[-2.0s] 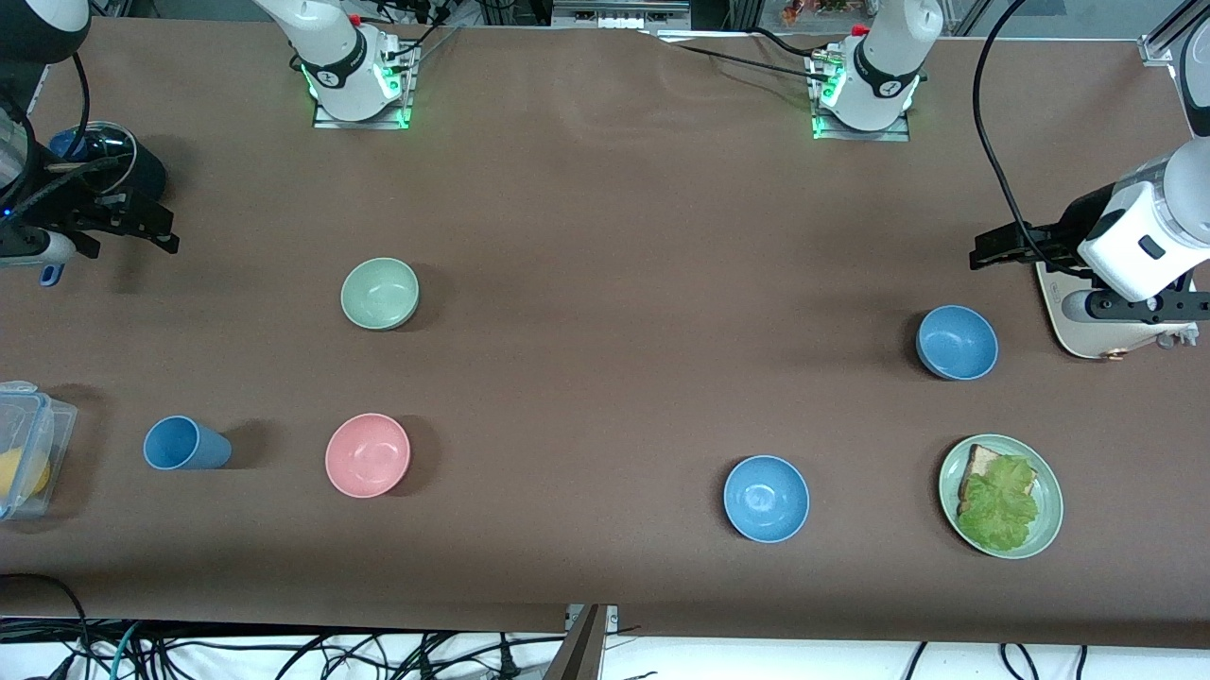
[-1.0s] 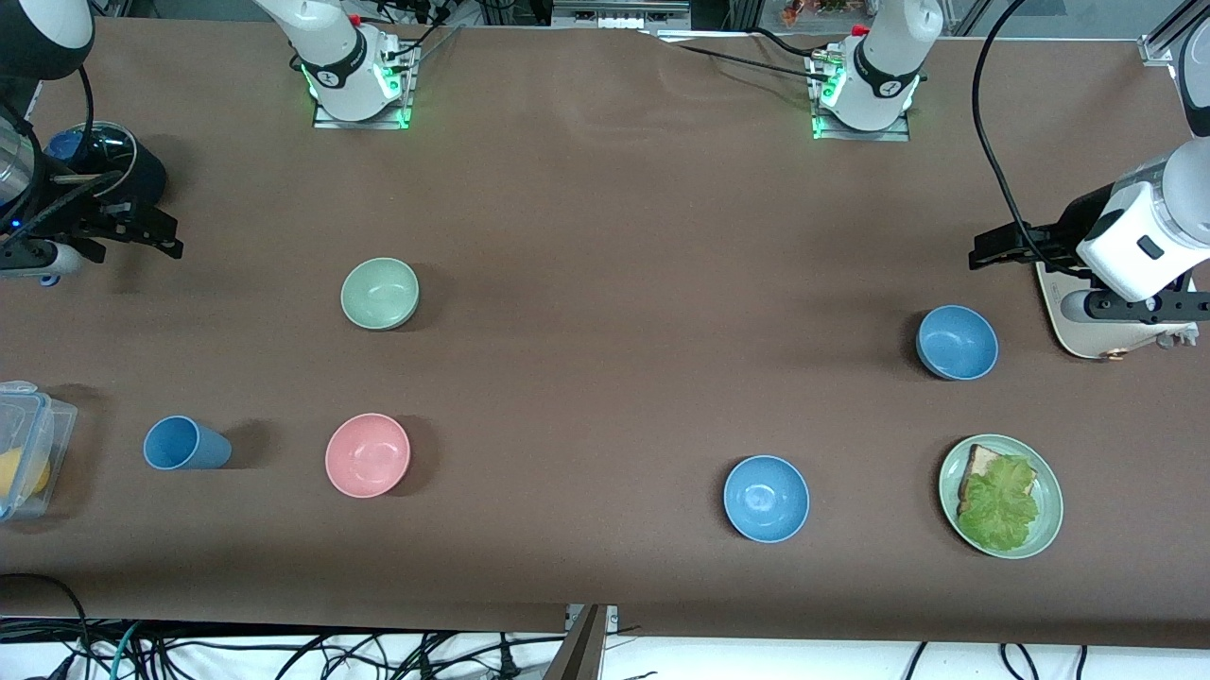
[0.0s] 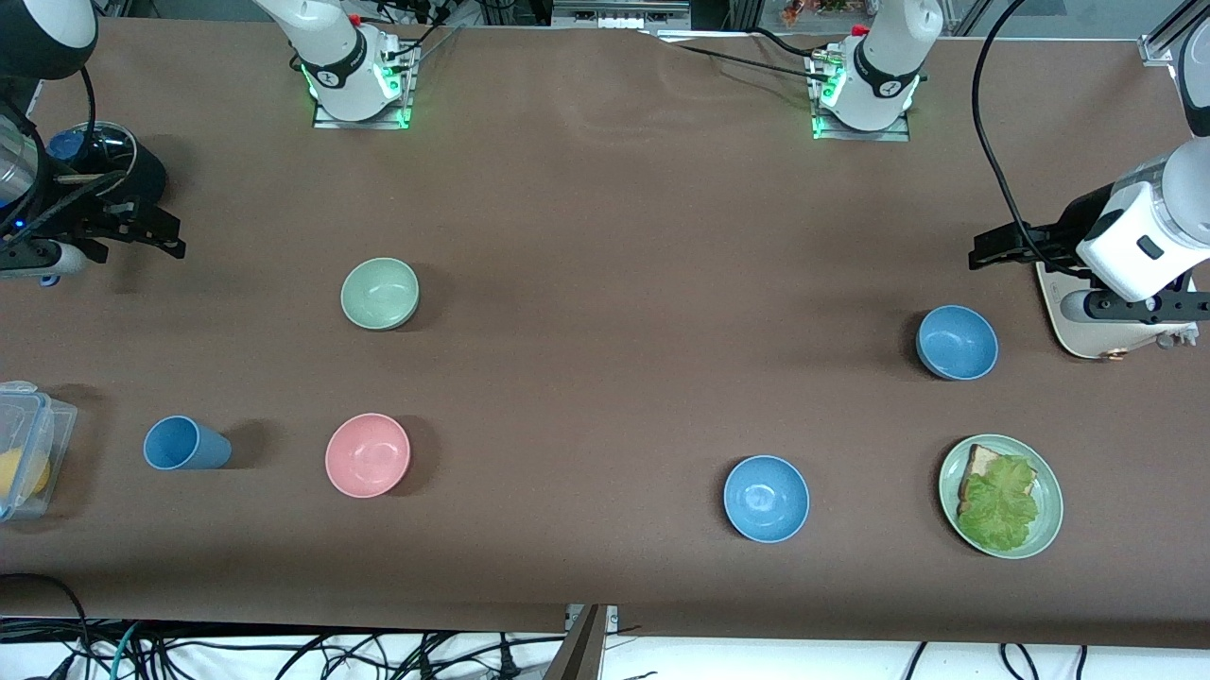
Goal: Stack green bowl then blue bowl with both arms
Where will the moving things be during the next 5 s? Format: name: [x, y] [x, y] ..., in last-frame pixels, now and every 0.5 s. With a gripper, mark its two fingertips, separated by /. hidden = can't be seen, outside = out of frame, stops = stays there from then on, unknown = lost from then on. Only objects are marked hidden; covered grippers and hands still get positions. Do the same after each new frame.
green bowl: [380, 293] [380, 293] [380, 293] [380, 293] [380, 293] [380, 293] [380, 293] [382, 298] [420, 303] [508, 295] [560, 297]
robot's right gripper: [109, 256]/[179, 252] [111, 256]/[182, 252] [112, 256]/[182, 252] [126, 244]/[194, 239] [151, 254]/[215, 251] [235, 290]/[287, 294] [320, 303]/[366, 310] [341, 306]/[359, 308] [356, 303]/[359, 304] [437, 292]/[440, 293] [570, 297]/[573, 298]

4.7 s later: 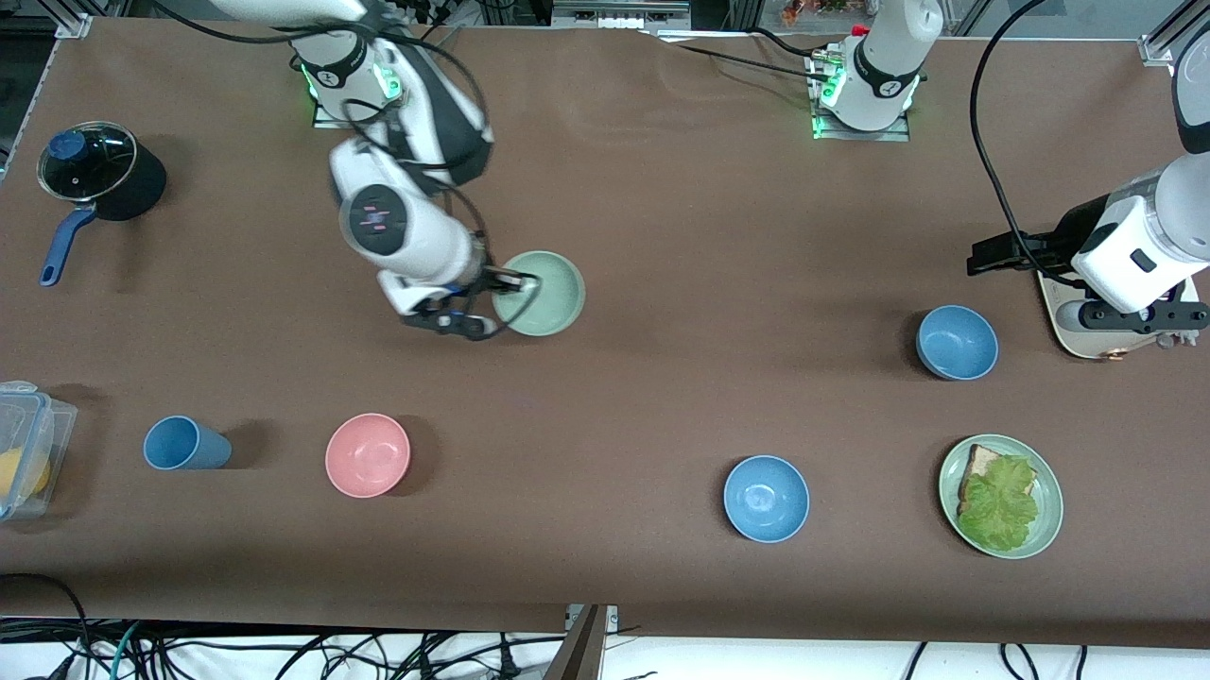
green bowl: [539, 293] [572, 299] [606, 306] [618, 308] stops
blue bowl: [957, 342] [957, 342] [957, 342] [957, 342] [957, 342] [954, 342] [950, 343] [946, 344] [854, 339] [703, 315] [638, 296]
robot's left gripper: [972, 267]/[1041, 268] [973, 278]/[1042, 279] [986, 288]/[1052, 288] [1015, 316]/[1073, 315] [998, 335]/[1051, 337] [980, 335]/[1027, 335] [966, 339]/[998, 343] [978, 347]/[981, 347] [894, 362]/[897, 362] [728, 319]/[731, 319] [663, 298]/[666, 299]
robot's right gripper: [497, 288]/[500, 288] [582, 300]/[585, 300] [564, 308]/[593, 314] [394, 296]/[449, 310] [195, 290]/[254, 310] [137, 297]/[201, 301] [106, 244]/[179, 246] stops

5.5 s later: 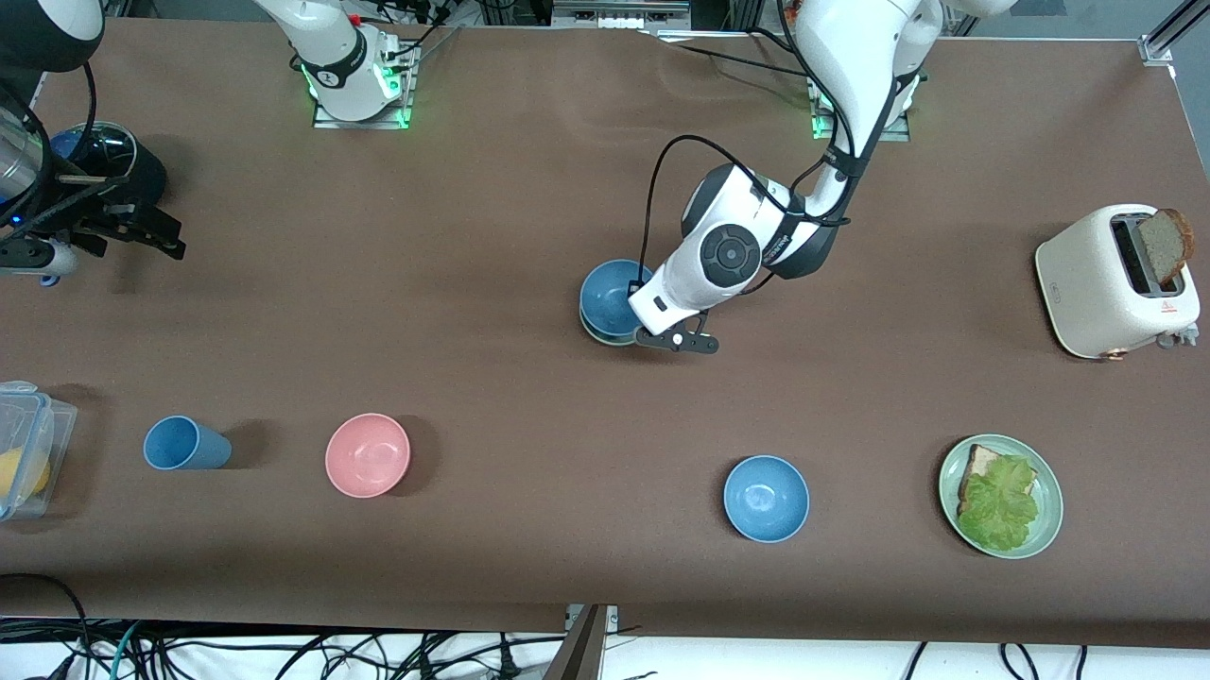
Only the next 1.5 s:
robot's left gripper: [651, 303]/[656, 304] [639, 305]/[677, 311] [729, 324]/[790, 327] [909, 318]/[971, 310]

